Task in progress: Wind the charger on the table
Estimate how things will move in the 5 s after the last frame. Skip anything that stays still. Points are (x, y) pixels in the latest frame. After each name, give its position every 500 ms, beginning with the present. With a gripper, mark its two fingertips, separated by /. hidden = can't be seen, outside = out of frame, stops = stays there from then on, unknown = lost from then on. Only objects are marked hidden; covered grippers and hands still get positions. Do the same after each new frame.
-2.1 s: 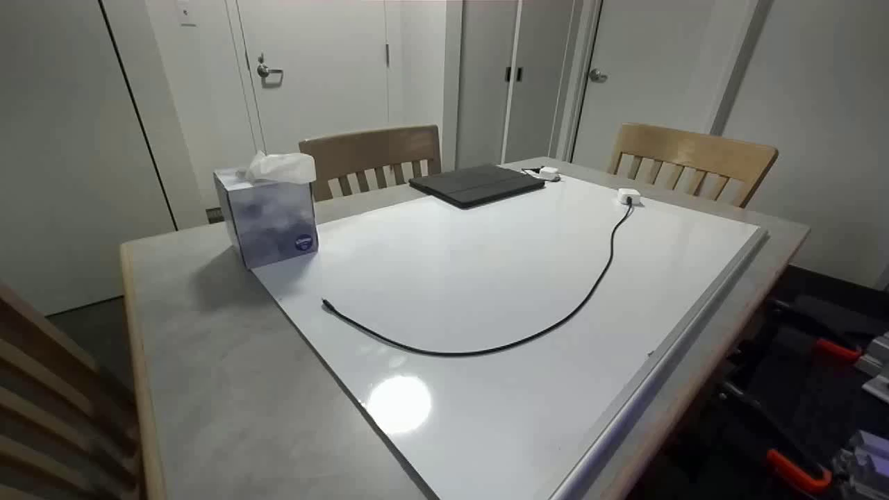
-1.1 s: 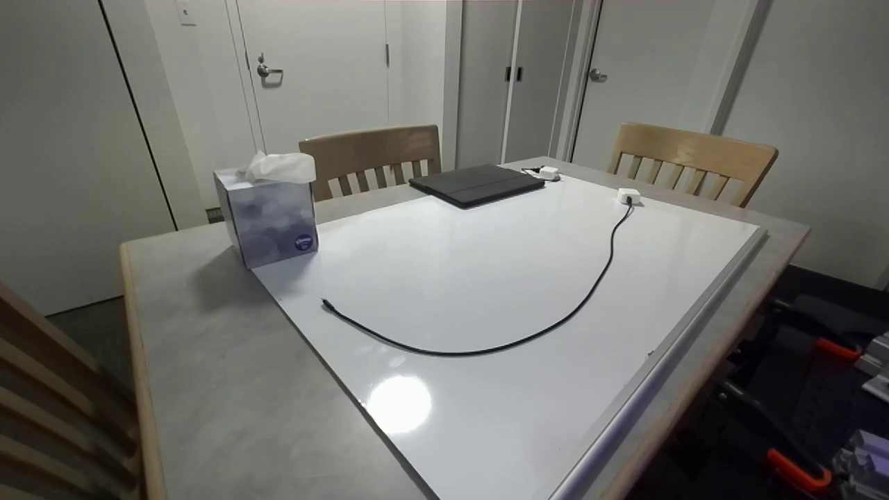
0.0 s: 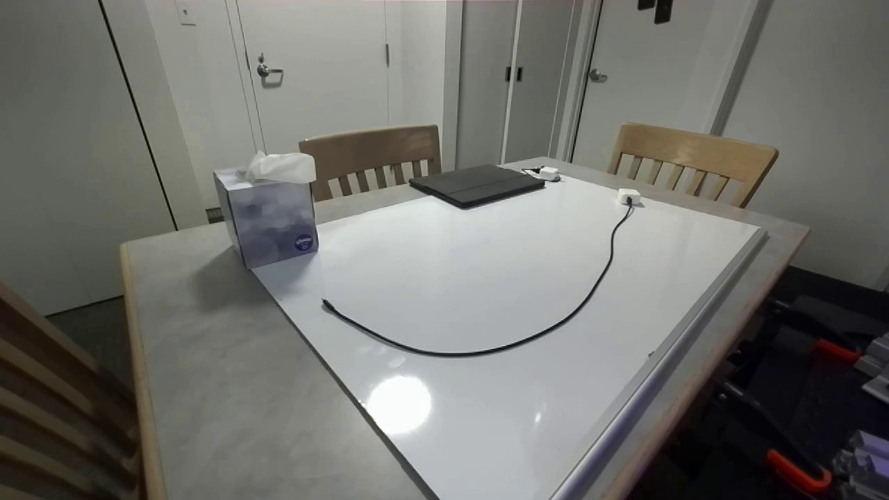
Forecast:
gripper: (660, 22)/(647, 10) (681, 26)/(661, 12) (671, 27)/(644, 18) (672, 58)/(637, 54) (668, 109)/(631, 107) (664, 127)/(632, 123) (657, 131)/(625, 128) (647, 152)/(616, 152) (653, 161)/(622, 164) (664, 174)/(631, 176) (663, 174)/(630, 176)

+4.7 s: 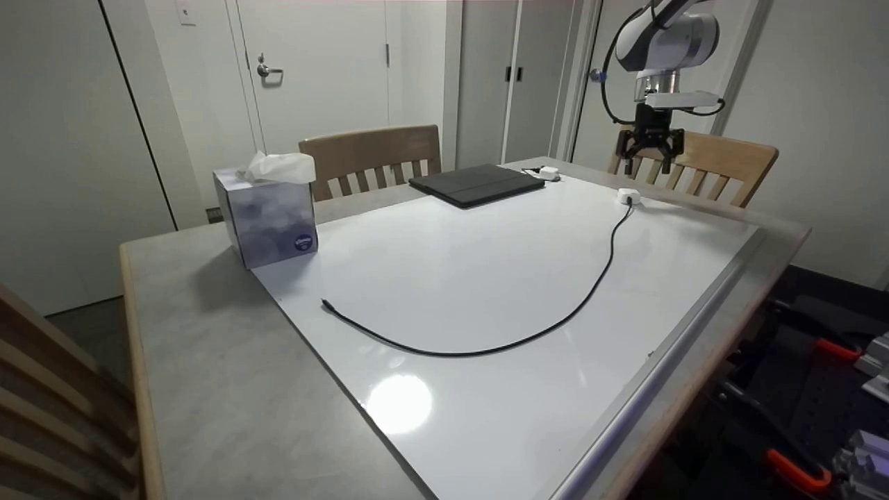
white charger block: (628, 197) (628, 197) (628, 197) (628, 197) (628, 197) (628, 197) (628, 197) (625, 198) (620, 199) (615, 200) (606, 202)
black charger cable: (536, 335) (536, 335) (536, 335) (536, 335) (536, 335) (536, 335) (536, 335) (540, 336) (547, 338) (554, 341) (558, 342)
gripper: (665, 174)/(631, 176) (661, 177)/(628, 179) (651, 193)/(618, 193) (648, 195)/(616, 194) (648, 200)/(615, 197) (644, 193)/(611, 187) (643, 196)/(610, 191) (639, 202)/(617, 198) (638, 201)/(620, 202) (625, 201)/(611, 204) (618, 200)/(606, 205)

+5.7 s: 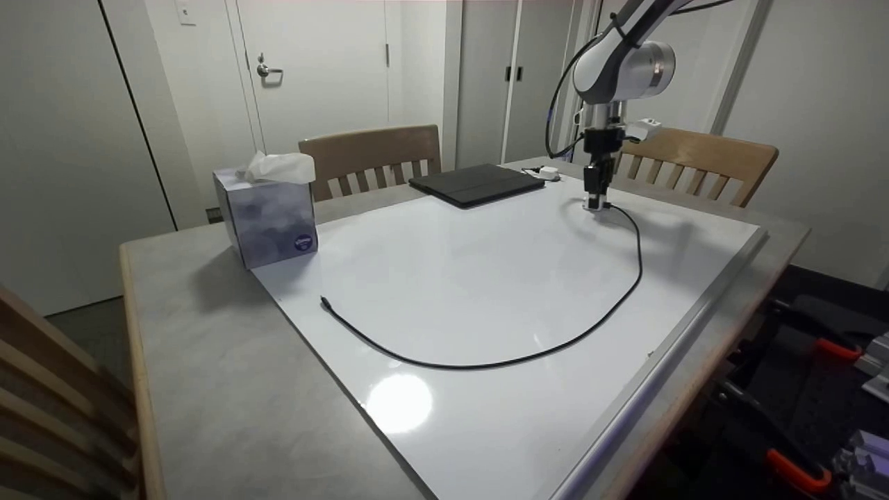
white charger block: (593, 204) (580, 206) (573, 207) (569, 207) (565, 207) (551, 208) (528, 212) (509, 222) (498, 227) (489, 232) (489, 235)
gripper: (601, 203)/(595, 209) (580, 207)/(580, 212) (574, 206)/(579, 213) (565, 207)/(574, 213) (560, 207)/(573, 212) (545, 208)/(561, 212) (522, 211)/(543, 213) (494, 224)/(517, 223) (491, 225)/(514, 223) (474, 235)/(496, 228) (474, 241)/(493, 229)

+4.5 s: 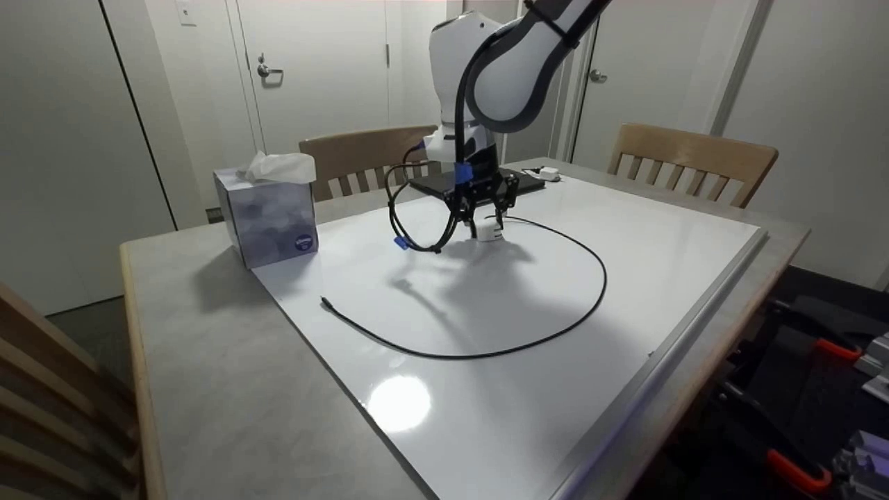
white charger block: (489, 232) (489, 235) (490, 237) (491, 240) (496, 251) (508, 255) stops
gripper: (474, 235)/(497, 228) (473, 241)/(493, 229) (475, 243)/(494, 230) (476, 246)/(492, 233) (481, 259)/(496, 246) (494, 263)/(516, 243) (488, 262)/(518, 235) (484, 262)/(513, 232) (445, 294)/(477, 262) (407, 309)/(442, 275) (406, 313)/(441, 279)

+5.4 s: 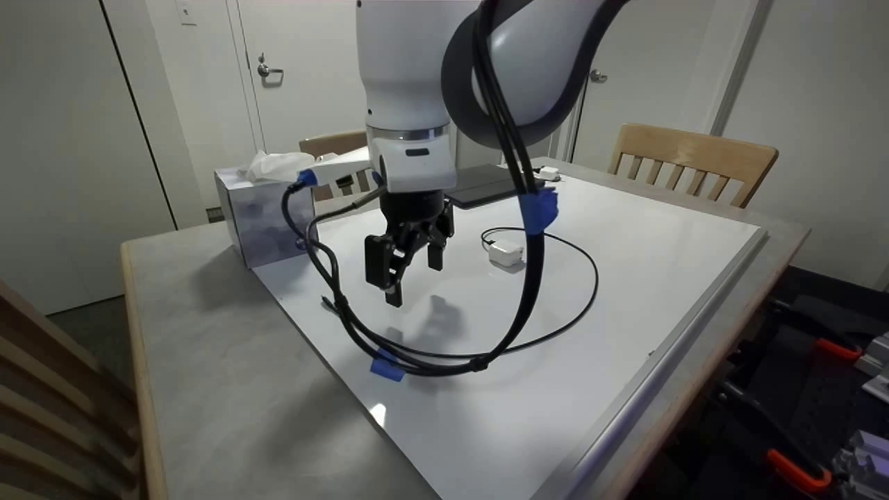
gripper: (395, 303)/(431, 270) (328, 322)/(373, 289) (315, 335)/(362, 301) (307, 325)/(358, 299) (285, 355)/(343, 318) (259, 371)/(326, 328) (269, 344)/(335, 307) (290, 307)/(352, 281) (304, 303)/(364, 280) (320, 304)/(377, 281) (322, 321)/(378, 297)

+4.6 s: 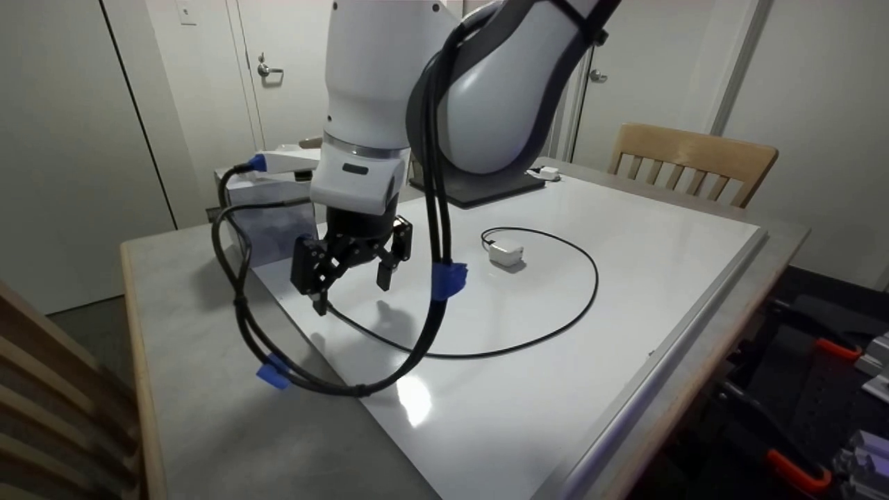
black charger cable: (554, 332) (554, 332) (554, 332) (554, 327) (553, 321) (546, 311) (539, 301) (533, 291) stops
gripper: (320, 310)/(377, 287) (323, 323)/(376, 299) (341, 319)/(367, 306) (361, 307)/(363, 306) (362, 266)/(364, 265) (369, 253)/(370, 252) (377, 230)/(379, 230) (411, 183)/(412, 183) (446, 178)/(448, 178) (459, 181)/(460, 181) (494, 203)/(495, 204)

